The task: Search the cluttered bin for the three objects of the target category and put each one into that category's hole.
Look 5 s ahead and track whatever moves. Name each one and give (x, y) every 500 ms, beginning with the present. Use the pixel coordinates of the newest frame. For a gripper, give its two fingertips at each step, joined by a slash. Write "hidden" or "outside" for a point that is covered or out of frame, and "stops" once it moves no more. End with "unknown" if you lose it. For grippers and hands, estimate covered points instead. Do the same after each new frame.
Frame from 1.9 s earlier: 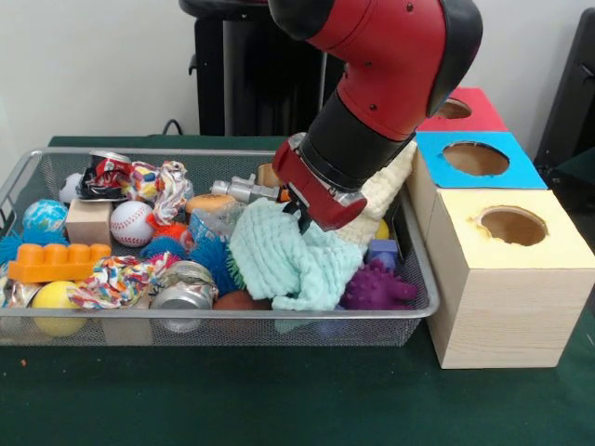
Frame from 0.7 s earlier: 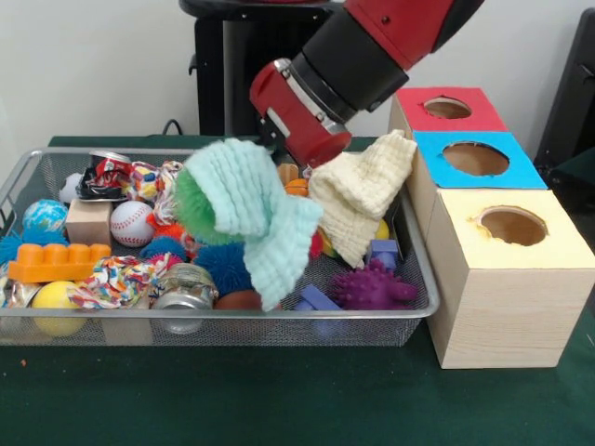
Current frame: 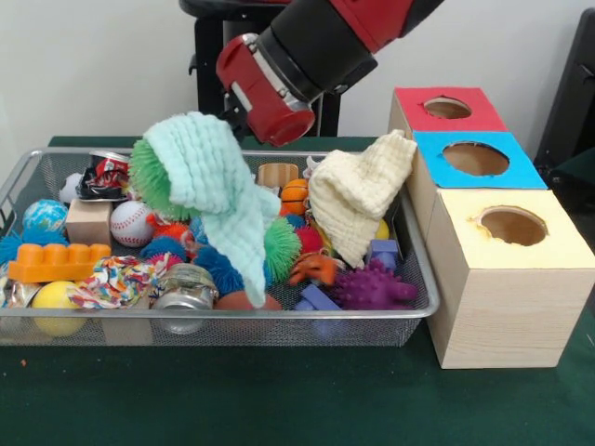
mint green cloth: (214, 195) (199, 211) (182, 227) (173, 237) stops
green spiky ball: (165, 178) (162, 191) hidden hidden hidden hidden hidden hidden hidden hidden hidden
gripper: (193, 153)/(193, 153) (183, 173)/(183, 173) (194, 187)/(189, 169) (214, 191)/(205, 165) (241, 185)/(230, 160) (286, 205)/(271, 181) (327, 235)/(308, 214) (324, 254)/(306, 233) (317, 272)/(299, 251) (322, 277)/(304, 257) (322, 278)/(303, 257)

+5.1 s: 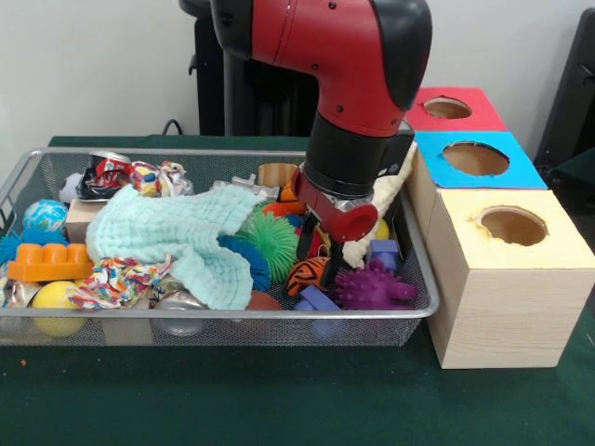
orange plush tiger: (310, 275) (311, 274) (311, 275) (337, 234) (348, 195) (328, 141) (341, 100) (403, 85) (452, 82) (452, 86) (436, 98)
gripper: (318, 278)/(300, 258) (298, 274)/(297, 273) (296, 276)/(296, 276) (318, 237)/(318, 237) (347, 186)/(347, 186) (299, 132)/(299, 132) (319, 89)/(319, 89) (389, 77)/(389, 77) (450, 72)/(450, 72) (438, 76)/(438, 76) (423, 91)/(423, 91)

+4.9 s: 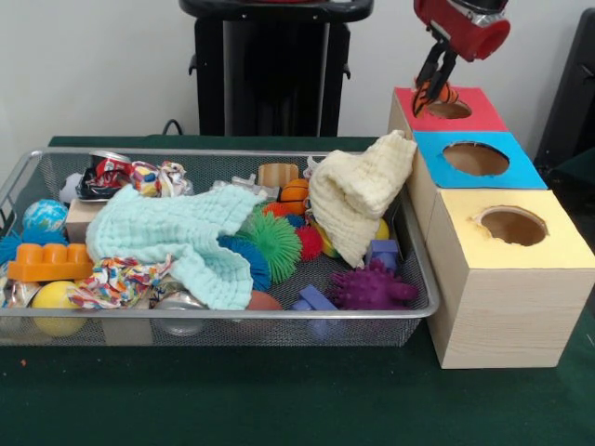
orange plush tiger: (434, 96) (443, 108) (443, 108) (445, 109) stops
gripper: (423, 89)/(423, 89) (435, 101)/(435, 101) (433, 98)/(433, 98) (438, 102)/(438, 102) (451, 116)/(435, 95) (445, 111)/(431, 90) (434, 61)/(423, 36) (426, 51)/(416, 26) (423, 55)/(413, 30) (420, 66)/(411, 41) (419, 94)/(410, 69)

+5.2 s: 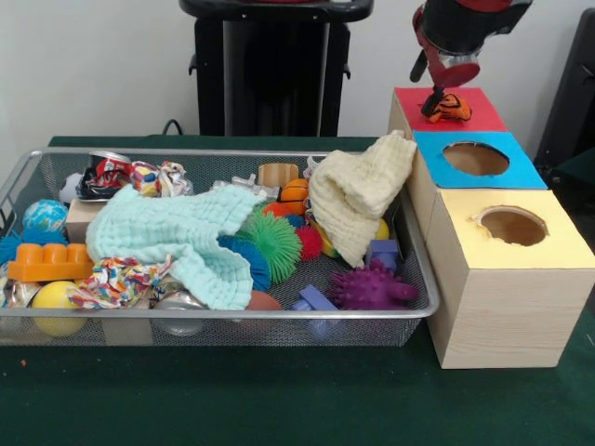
gripper: (424, 104)/(414, 80) (435, 112)/(426, 88) (438, 113)/(433, 89) (419, 112)/(413, 87) (379, 90)/(373, 63) (404, 75)/(399, 48) (478, 87)/(471, 61) (496, 97)/(489, 70) (483, 112)/(478, 86) (475, 122)/(470, 96) (476, 122)/(471, 95)

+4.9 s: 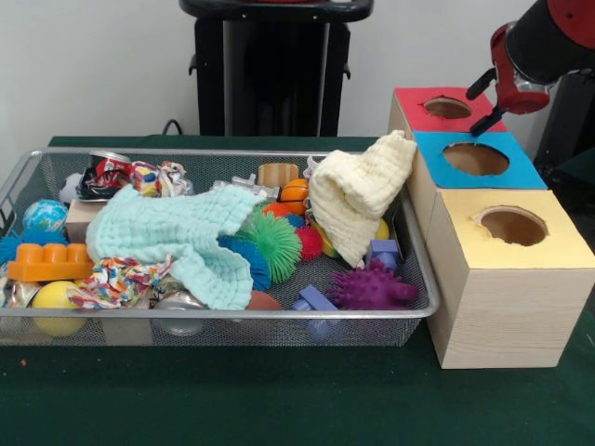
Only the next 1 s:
gripper: (475, 122)/(471, 96) (474, 118)/(469, 92) (420, 95)/(418, 67)

